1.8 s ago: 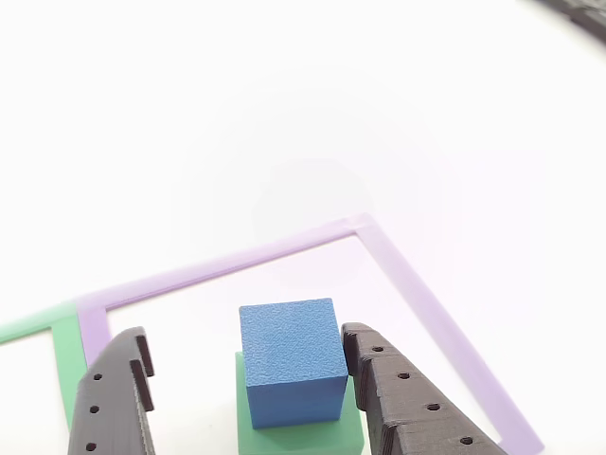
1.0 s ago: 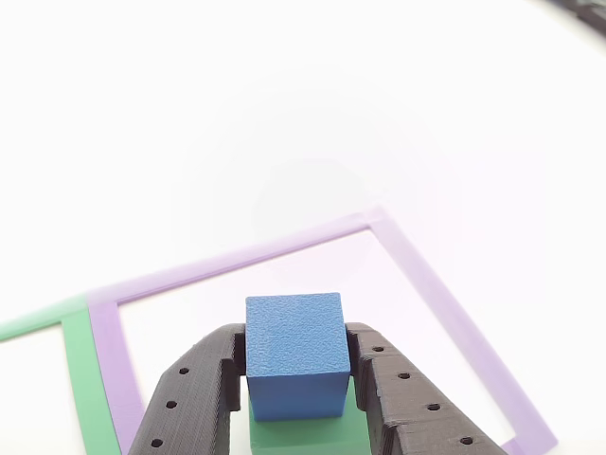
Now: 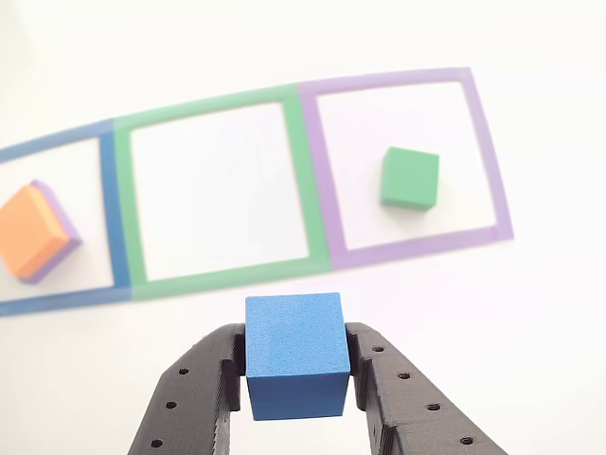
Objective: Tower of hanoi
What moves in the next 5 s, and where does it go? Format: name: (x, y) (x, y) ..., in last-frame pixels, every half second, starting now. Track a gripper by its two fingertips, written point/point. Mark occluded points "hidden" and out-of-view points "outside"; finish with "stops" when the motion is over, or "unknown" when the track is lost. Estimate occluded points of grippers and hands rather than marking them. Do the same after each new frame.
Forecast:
small blue cube: (296, 355) (296, 355) (296, 355) (296, 355) (296, 355) (296, 355) (296, 364) (294, 404) (226, 342) (171, 260) (120, 222)
green cube: (410, 179) (479, 249) (547, 319) (602, 372) (602, 358) (602, 337) (603, 345) (602, 374) (508, 309) (392, 214) (294, 153)
black robot gripper: (241, 325)/(348, 324) (241, 325)/(348, 324) (241, 325)/(348, 324) (241, 325)/(348, 324) (241, 325)/(348, 324) (241, 325)/(348, 324) (227, 325)/(348, 324) (155, 327)/(347, 324) (235, 328)/(347, 324) (279, 327)/(347, 324) (240, 326)/(347, 324)

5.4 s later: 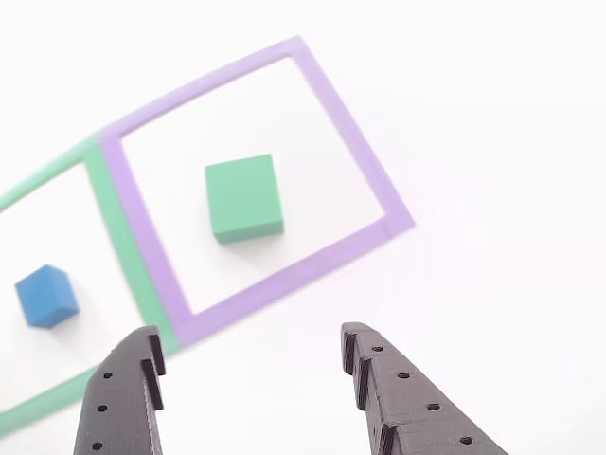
small blue cube: (47, 297) hidden hidden hidden hidden hidden (74, 347) (250, 175) (403, 214) (513, 364) (580, 453)
green cube: (244, 198) (195, 263) (220, 293) (246, 323) (276, 360) stops
black robot gripper: (153, 327)/(347, 324) (72, 338)/(347, 324) (86, 336)/(347, 324) (100, 333)/(347, 324) (195, 325)/(347, 324) (204, 324)/(348, 324) stops

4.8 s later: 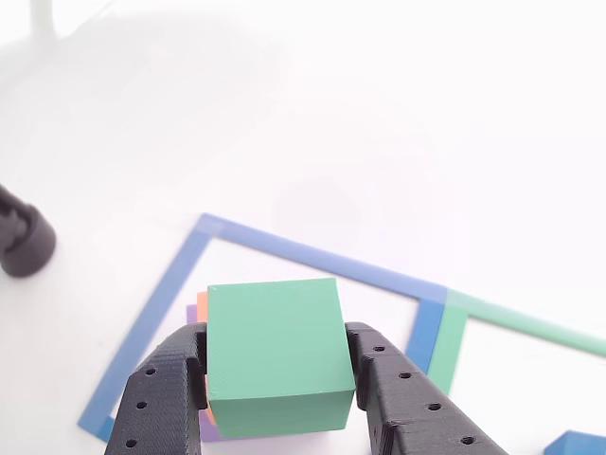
small blue cube: (580, 453) hidden hidden hidden hidden (347, 257) (290, 220) (225, 211) (195, 297) (210, 325) (236, 343)
green cube: (280, 357) (280, 357) (280, 357) (273, 369) (198, 418) (132, 290) (68, 213) (10, 233) hidden hidden hidden
black robot gripper: (204, 324)/(348, 324) (204, 324)/(348, 324) (204, 324)/(348, 324) (150, 327)/(347, 324) (173, 326)/(347, 324) (260, 327)/(347, 324) (282, 327)/(347, 324) (196, 326)/(347, 324) (125, 330)/(347, 324) (113, 331)/(347, 324) (121, 330)/(347, 324)

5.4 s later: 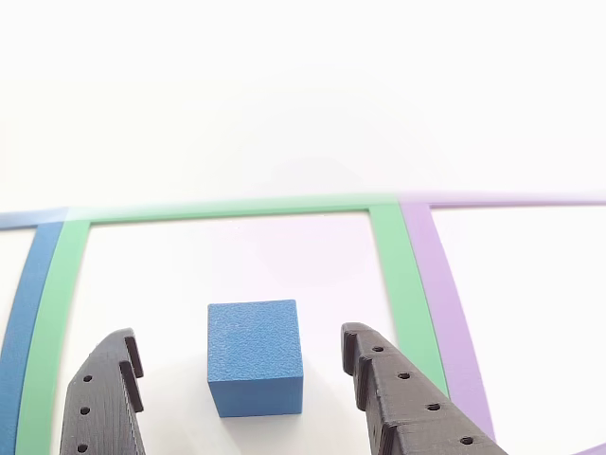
small blue cube: (256, 357) (268, 360) (297, 362) stops
green cube: hidden hidden hidden hidden hidden (173, 182) (203, 228) (226, 300) (258, 401) (284, 408) (283, 405)
black robot gripper: (129, 329)/(347, 324) (155, 327)/(347, 324) (241, 325)/(349, 324) (241, 325)/(349, 324) (241, 325)/(349, 324) (241, 325)/(349, 324) (241, 325)/(349, 324) (241, 325)/(349, 324) (241, 325)/(349, 324) (241, 325)/(349, 324) (231, 325)/(348, 324)

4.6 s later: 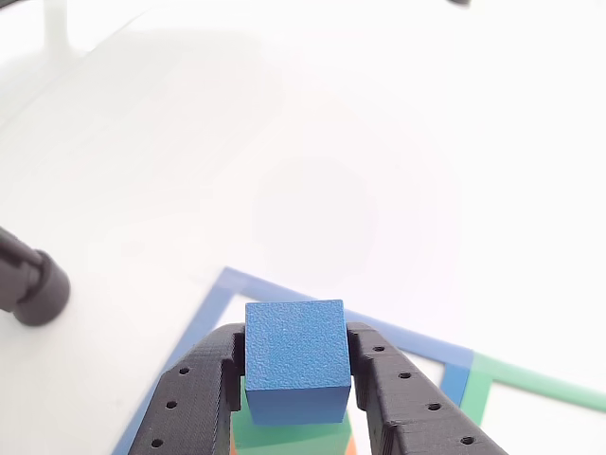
small blue cube: (297, 362) (293, 362) (290, 362) (288, 412) (274, 407) (251, 306) (198, 262) (143, 333) (134, 406) (126, 446) hidden
green cube: (289, 406) (282, 404) (275, 403) (269, 431) (257, 412) (243, 316) (196, 275) (158, 346) (163, 418) (164, 448) hidden
black robot gripper: (241, 325)/(349, 324) (228, 325)/(348, 324) (215, 324)/(347, 324) (171, 326)/(347, 324) (200, 327)/(347, 324) (291, 327)/(347, 324) (299, 328)/(347, 324) stops

